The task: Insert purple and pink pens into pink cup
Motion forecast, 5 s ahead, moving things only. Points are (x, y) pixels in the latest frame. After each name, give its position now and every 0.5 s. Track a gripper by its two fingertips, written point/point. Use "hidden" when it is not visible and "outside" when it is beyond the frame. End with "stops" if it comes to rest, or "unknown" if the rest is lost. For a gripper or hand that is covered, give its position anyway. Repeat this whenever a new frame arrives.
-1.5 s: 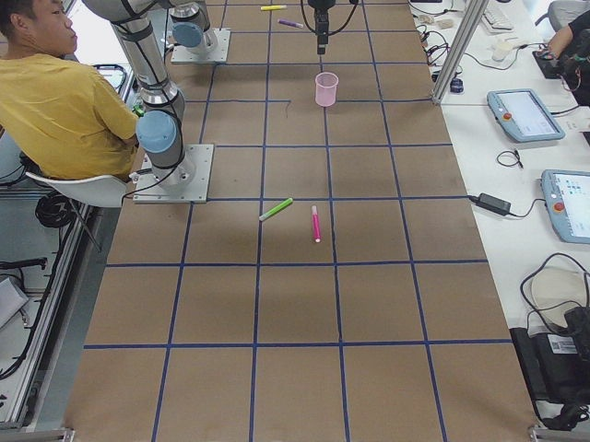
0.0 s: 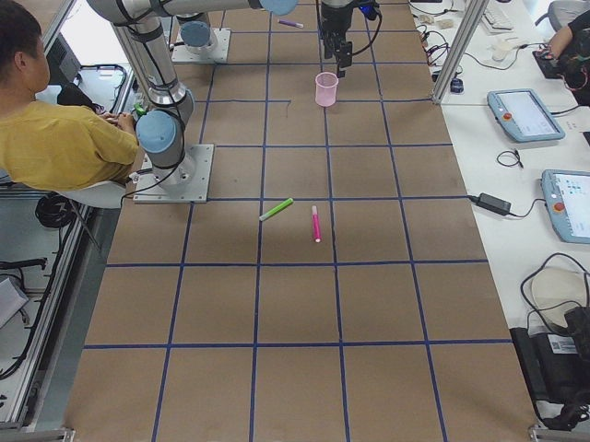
robot's left gripper: outside outside outside outside (293, 5)/(284, 10) (287, 14)/(279, 19) (286, 17)/(280, 22) (286, 20)/(281, 24) stops
robot's right gripper: (328, 56)/(339, 73) (327, 113)/(352, 130) (331, 164)/(361, 175) (337, 189)/(366, 191) (327, 215)/(354, 211) (314, 226)/(340, 221) (311, 230)/(336, 224) (312, 231)/(333, 225) (320, 229)/(325, 227) (321, 226)/(326, 224) (330, 203)/(335, 202)

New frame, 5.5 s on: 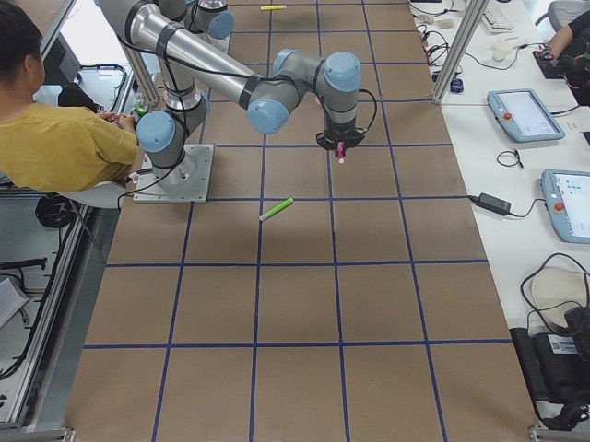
pink pen: (340, 151) (337, 115) (332, 86) (330, 79) (329, 79) (328, 78) (327, 83) (326, 89) stops
robot's left gripper: (295, 1)/(294, 2) outside outside outside outside outside outside outside outside outside (315, 1)/(312, 3)
robot's right gripper: (337, 158)/(343, 157) (335, 122)/(340, 122) (331, 90)/(336, 90) (327, 75)/(332, 76) (329, 67)/(333, 67) (326, 74)/(331, 73) (324, 77)/(328, 77) (319, 75)/(334, 73) (325, 62)/(346, 60) (329, 64)/(346, 70) (314, 66)/(322, 78)

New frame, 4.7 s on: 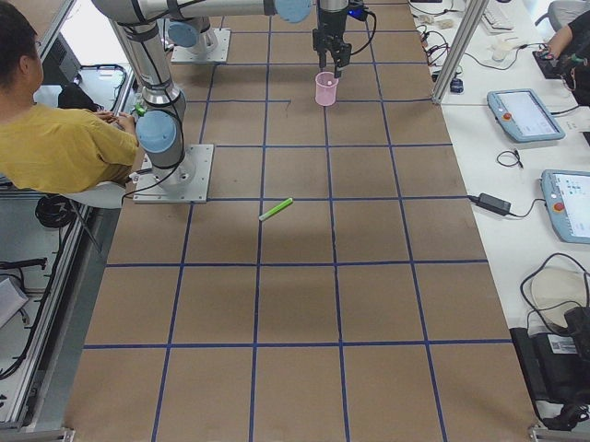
purple pen: hidden hidden hidden hidden hidden (324, 65) (327, 73) (328, 76) (329, 79) stops
robot's left gripper: outside (314, 8)/(311, 10) (316, 15)/(313, 17) (322, 23)/(319, 25) (324, 30)/(320, 31) (322, 41)/(319, 42) (322, 48)/(319, 49) (322, 52)/(319, 53) (323, 53)/(318, 55) (325, 52)/(315, 56) (321, 47)/(306, 51)
robot's right gripper: (323, 67)/(337, 77) (313, 65)/(317, 79) (318, 59)/(318, 75) (320, 59)/(319, 75) stops

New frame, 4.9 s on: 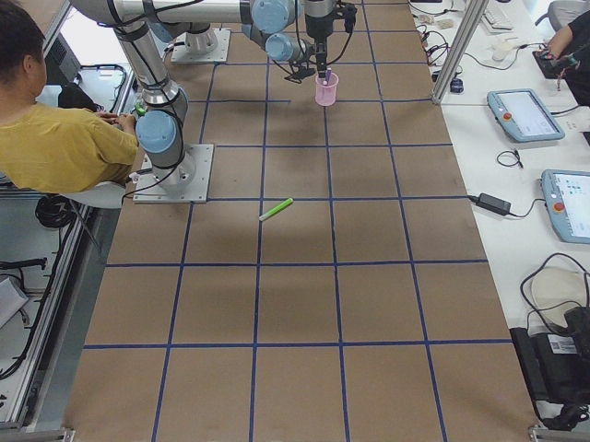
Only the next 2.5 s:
robot's left gripper: (323, 50)/(308, 54) (320, 35)/(303, 41) (323, 7)/(306, 18) outside outside outside

